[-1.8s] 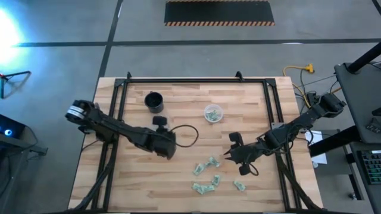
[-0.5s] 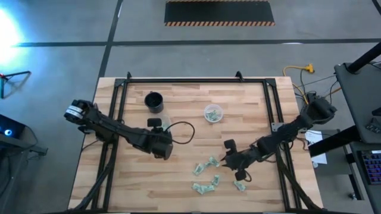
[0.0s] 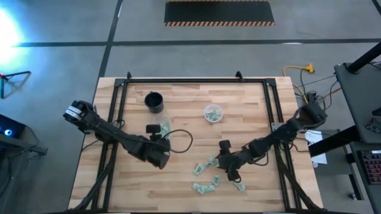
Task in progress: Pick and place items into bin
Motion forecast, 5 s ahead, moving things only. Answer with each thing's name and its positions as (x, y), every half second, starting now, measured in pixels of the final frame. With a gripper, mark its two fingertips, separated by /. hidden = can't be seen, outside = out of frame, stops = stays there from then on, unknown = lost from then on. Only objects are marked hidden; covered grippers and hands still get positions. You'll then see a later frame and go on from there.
green wrapped candy: (214, 162) (214, 162) (213, 161) (213, 160) (215, 156) (216, 140) (214, 123) (213, 114) stops
robot's left gripper: (164, 139)/(165, 143) (165, 146)/(166, 150) (166, 146)/(167, 151) (166, 146)/(167, 151) (166, 147)/(167, 151) (167, 147)/(168, 152) (169, 148)/(169, 153) (169, 148)/(169, 153) (170, 149)/(170, 154) (188, 163)/(186, 168) (195, 169)/(193, 174)
robot's right gripper: (218, 166)/(216, 159) (217, 167)/(215, 159) (218, 166)/(216, 158) (218, 162)/(217, 160) (218, 157)/(218, 157) (219, 140)/(219, 140) (218, 117)/(218, 117) (216, 115)/(216, 115) (217, 120)/(218, 114) (224, 152)/(223, 145) (225, 164)/(223, 158)

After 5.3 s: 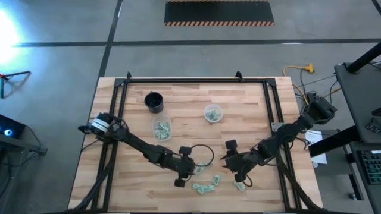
green wrapped candy: (199, 169) (200, 169) (201, 169) (200, 170) (190, 156) (170, 137) (167, 131) (165, 128) stops
green wrapped candy: (208, 164) (208, 164) (208, 164) (212, 165) (213, 166) (213, 166) (213, 166) (213, 166) (211, 167) (211, 164) (213, 147)
robot's left gripper: (194, 168)/(194, 173) (195, 167)/(195, 172) (197, 168)/(196, 172) (197, 169)/(197, 169) (186, 155)/(186, 155) (167, 138)/(167, 138) (156, 127)/(156, 127) (157, 126)/(158, 127) (158, 124)/(160, 128) (162, 130)/(164, 135) (172, 145)/(174, 151)
robot's right gripper: (223, 165)/(221, 160) (222, 166)/(220, 160) (222, 165)/(220, 160) (222, 165)/(221, 160) (218, 166)/(216, 160) (214, 164)/(212, 159) (212, 164)/(211, 159) (212, 165)/(211, 161) (212, 164)/(212, 163) (212, 162)/(212, 162) (215, 138)/(215, 138)

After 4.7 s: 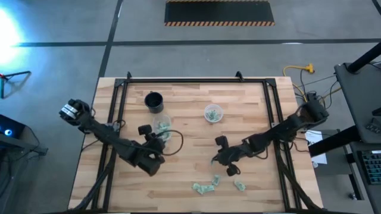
green wrapped candy: (212, 162) (213, 137) (214, 116) stops
green wrapped candy: (198, 188) (198, 188) (198, 188) (198, 188) (198, 188) (198, 188) (197, 182) (195, 175) (193, 167) (179, 148) (165, 129)
robot's left gripper: (163, 134)/(165, 140) (178, 153)/(178, 159) (189, 172)/(188, 177) (196, 177)/(193, 183) (197, 181)/(194, 186) (197, 182)/(194, 187) (197, 183)/(194, 188) (196, 185)/(196, 185) (191, 170)/(191, 170) (175, 144)/(175, 144) (160, 131)/(160, 131)
robot's right gripper: (213, 159)/(213, 159) (216, 126)/(216, 126) (218, 112)/(218, 112) (217, 113)/(219, 108) (223, 119)/(224, 113) (227, 128)/(228, 121) (227, 128)/(227, 122) (227, 128)/(227, 122) (227, 129)/(227, 124) (228, 140)/(227, 135) (228, 154)/(227, 150)

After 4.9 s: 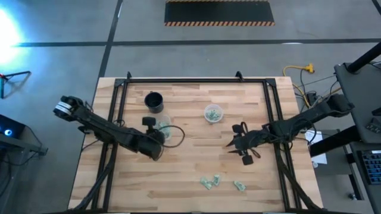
green wrapped candy: (215, 180) (215, 180) (215, 180) (215, 180) (215, 180) (215, 180) (215, 180) (215, 180) (214, 179) (216, 168) (213, 135)
robot's left gripper: (162, 132)/(162, 132) (158, 127)/(158, 128) (159, 125)/(160, 131) (161, 125)/(162, 131) stops
robot's right gripper: (228, 152)/(227, 147) (227, 161)/(226, 157) (225, 169)/(222, 164) (221, 176)/(217, 170) (220, 179)/(216, 172) (220, 181)/(216, 174) (219, 180)/(215, 173) (218, 181)/(215, 174) (217, 178)/(215, 176) (218, 168)/(217, 168) (213, 128)/(213, 127)

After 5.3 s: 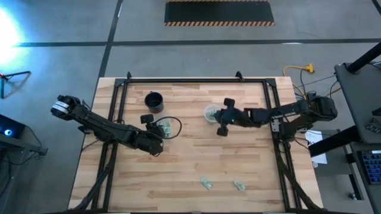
robot's right gripper: (214, 116)/(214, 115) (214, 113)/(215, 111) (215, 138)/(214, 131) (234, 173)/(232, 166) (236, 183)/(234, 177) (236, 188)/(235, 181) (236, 186)/(236, 179) (236, 181)/(236, 180) (230, 169)/(230, 169) (219, 132)/(219, 132) (210, 113)/(210, 113)

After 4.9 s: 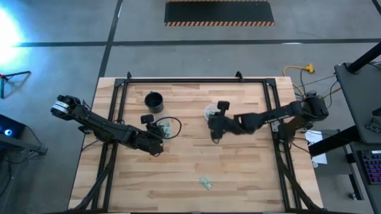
robot's right gripper: (210, 116)/(210, 116) (212, 110)/(212, 110) (212, 111)/(213, 106) (215, 151)/(213, 145) (212, 177)/(209, 172) (207, 183)/(204, 177) (206, 182)/(202, 176) (206, 183)/(202, 177) (205, 182)/(203, 179) (204, 180)/(204, 180) (205, 170)/(205, 170)

